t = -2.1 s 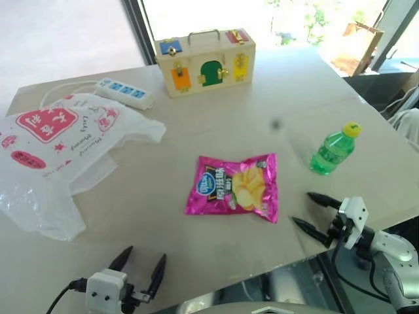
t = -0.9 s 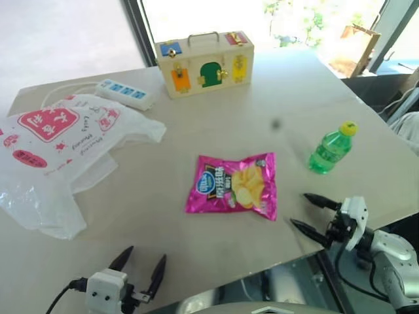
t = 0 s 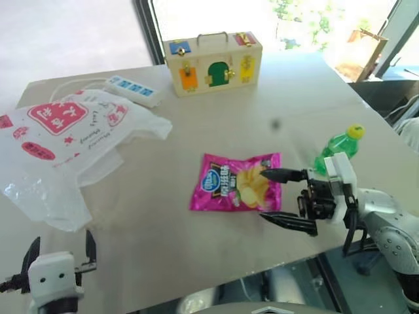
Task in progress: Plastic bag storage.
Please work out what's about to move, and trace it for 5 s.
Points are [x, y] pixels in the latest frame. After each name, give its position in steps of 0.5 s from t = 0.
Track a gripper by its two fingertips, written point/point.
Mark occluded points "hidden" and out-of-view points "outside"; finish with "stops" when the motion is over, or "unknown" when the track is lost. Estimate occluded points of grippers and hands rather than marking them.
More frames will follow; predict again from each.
white plastic bag with red print: [60, 154] [60, 154] [60, 152] [62, 149] [77, 142] [83, 147] [93, 148] [122, 138] [167, 137] [169, 130] [177, 131]
pink chip packet: [234, 187] [234, 187] [234, 187] [234, 187] [233, 187] [230, 184] [228, 178] [248, 117] [266, 94] [268, 139] [259, 161]
left gripper: [39, 237]/[88, 230] [52, 218]/[96, 210] [51, 208]/[80, 201] [66, 201]/[70, 199] [122, 171]/[126, 171] [139, 178]/[143, 178] [152, 175]/[156, 175] [190, 152]/[194, 153] [220, 155]/[223, 157] [183, 138]/[187, 138] [188, 145]/[192, 145]
right gripper: [259, 214]/[259, 173] [251, 213]/[254, 173] [249, 212]/[253, 172] [250, 205]/[256, 168] [255, 165]/[276, 152] [244, 183]/[254, 182] [240, 176]/[244, 178] [257, 120]/[260, 122] [279, 97]/[282, 100] [282, 138]/[284, 142] [269, 157]/[272, 161]

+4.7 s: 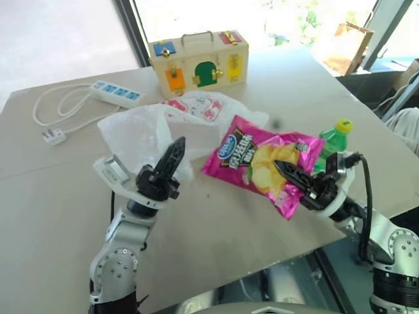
white plastic bag with red print: [175, 130] [179, 132] [182, 130] [190, 145] [197, 156] [199, 157] [197, 159] [196, 160] [194, 160] [188, 160] [181, 160]
pink chip packet: [263, 164] [256, 158] [241, 127] [226, 134] [210, 152] [207, 165] [208, 169] [209, 171] [206, 171] [199, 170] [191, 170]
green bottle with yellow cap: [330, 147] [330, 147] [330, 147] [326, 144] [325, 143] [328, 145] [330, 146] [331, 147] [309, 152] [252, 166] [194, 179]
left gripper: [181, 137]/[185, 137] [194, 151]/[198, 152] [213, 172]/[216, 175] [236, 199]/[238, 202] [248, 211]/[250, 215] [225, 182]/[227, 185] [194, 161]/[197, 164] [183, 152]/[186, 154] [184, 157]/[187, 159] [185, 168]/[188, 170] [187, 179]/[190, 181]
right gripper: [274, 161]/[276, 164] [265, 154]/[268, 158] [247, 124]/[250, 127] [230, 132]/[233, 134] [214, 149]/[216, 150] [250, 153]/[258, 146] [308, 145]/[325, 130] [320, 149]/[340, 134] [292, 158]/[306, 145] [237, 173]/[244, 151] [183, 187]/[182, 157]

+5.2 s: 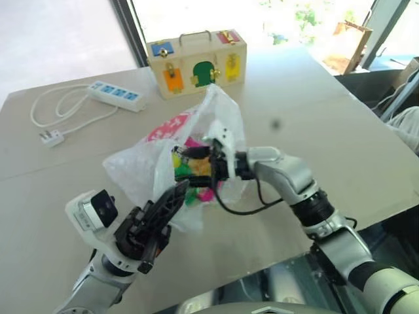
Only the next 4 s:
white plastic bag with red print: [181, 160] [185, 161] [189, 163] [189, 162] [190, 163] [216, 113] [226, 39] [217, 88] [203, 124]
pink chip packet: [192, 170] [195, 169] [198, 168] [199, 167] [200, 169] [213, 144] [227, 75] [221, 124] [208, 141]
green bottle with yellow cap: [184, 181] [197, 175] [210, 170] [212, 169] [213, 170] [221, 151] [223, 80] hidden [213, 154]
left gripper: [187, 180]/[189, 182] [184, 178]/[187, 179] [181, 176]/[184, 177] [178, 176]/[181, 178] [179, 178]/[182, 180] [165, 69]/[170, 72] [124, 0]/[129, 0] [130, 0]/[136, 0] [138, 196]/[149, 205]
right gripper: [175, 179]/[180, 152] [221, 162]/[230, 138] [267, 145]/[281, 123] [268, 160]/[279, 133] [262, 153]/[266, 146] [294, 48]/[297, 45] [324, 0]/[327, 0] [304, 26]/[307, 23] [306, 175]/[315, 158]

